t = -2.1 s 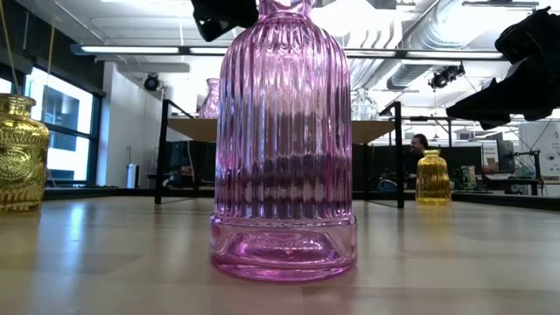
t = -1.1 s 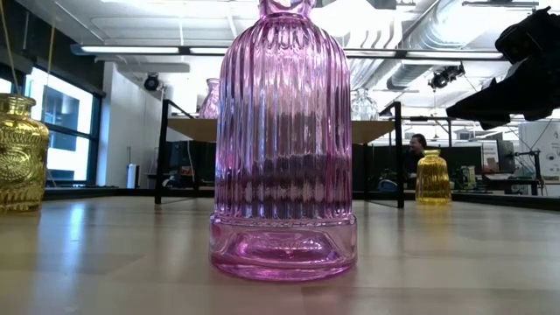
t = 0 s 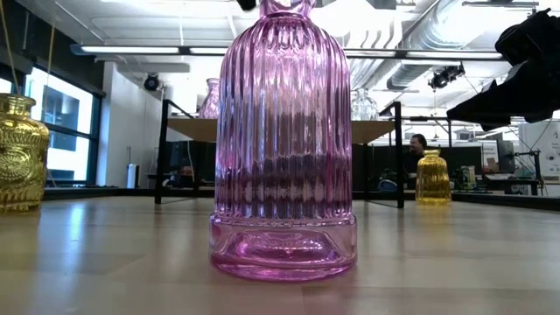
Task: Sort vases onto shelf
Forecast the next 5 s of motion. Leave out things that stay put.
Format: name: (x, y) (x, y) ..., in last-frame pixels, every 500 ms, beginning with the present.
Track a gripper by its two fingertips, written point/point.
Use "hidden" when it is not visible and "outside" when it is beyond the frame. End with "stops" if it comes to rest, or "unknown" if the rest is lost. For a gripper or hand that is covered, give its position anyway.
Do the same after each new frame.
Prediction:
pink ribbed glass vase: (284, 133) (287, 133) (290, 133) (288, 133) (269, 135) (250, 136) (242, 137) (237, 137) (245, 142) (248, 144) (236, 144)
robot's left gripper: outside outside (307, 15)/outside (302, 24)/outside (272, 40)/(265, 10) (254, 58)/(250, 30) (249, 55)/(246, 21) (242, 62)/(239, 13) (251, 81)/(247, 53) (245, 69)/(244, 68) (236, 64)/(235, 62)

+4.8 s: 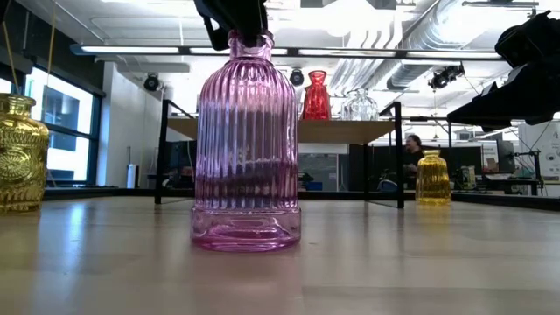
pink ribbed glass vase: (248, 144) (218, 144) (197, 140) (185, 119) (180, 91) (174, 72) (185, 62) (199, 67) (202, 75) (201, 81) (201, 87)
robot's left gripper: (244, 69)/(244, 68) (224, 50)/(223, 49) (209, 51)/(208, 50) (198, 36)/(197, 35) (188, 22)/(188, 21) (174, 15)/(174, 14) (181, 24)/(181, 23) (200, 30)/(200, 30) (204, 49)/(205, 49) (204, 52)/(204, 51) (201, 56)/(201, 56)

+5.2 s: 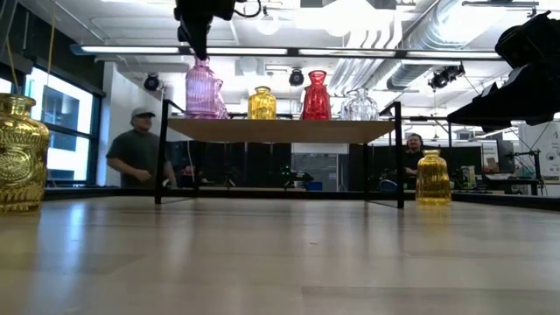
robot's left gripper: (203, 59)/(203, 59) (202, 64)/(202, 63) (204, 65)/(204, 63) (204, 66)/(205, 63) (207, 65)/(208, 62) (208, 65)/(209, 62) (205, 65)/(207, 61) (207, 53)/(208, 49) (204, 23)/(204, 17) (140, 34)/(139, 26) (62, 48)/(61, 41)

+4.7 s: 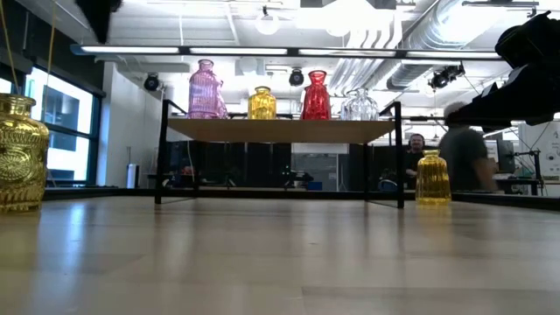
yellow embossed glass vase: (14, 155) (14, 155) (14, 155) (14, 155) (15, 155) (17, 155) (17, 155) (33, 140) (109, 93) (185, 75) (235, 75)
robot's left gripper: (108, 44)/(109, 37) (41, 52)/(39, 45) (1, 69)/outside (12, 91)/(11, 88) (23, 108)/(22, 105) (23, 123)/(22, 121) (19, 123)/(18, 123) (45, 99)/(44, 98) (111, 56)/(111, 54) (182, 44)/(182, 43) (229, 46)/(229, 45)

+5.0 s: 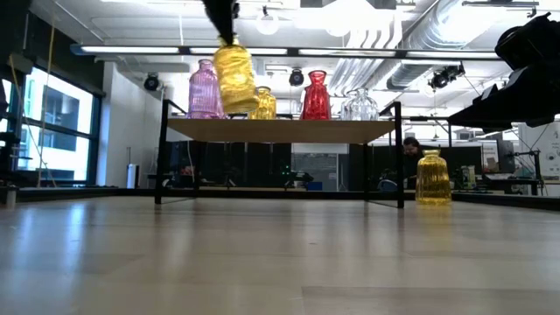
yellow embossed glass vase: (235, 75) (248, 81) (251, 86) (254, 89) stops
robot's left gripper: (229, 46)/(229, 45) (243, 53)/(242, 53) (244, 60)/(243, 59) (249, 67)/(249, 66) (253, 67)/(252, 66) (258, 66)/(257, 65) (258, 66)/(258, 66) (258, 66)/(257, 66) (259, 65)/(258, 65) (263, 64)/(262, 64) (254, 52)/(254, 53)

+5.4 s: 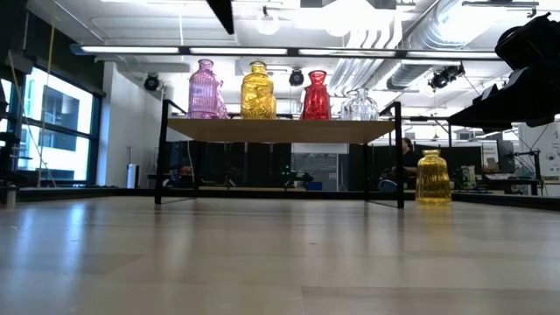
robot's left gripper: (232, 36)/(231, 35) (169, 38)/(168, 36) (114, 43)/(110, 38) (72, 60)/(64, 52) (2, 47)/outside outside outside outside outside outside outside

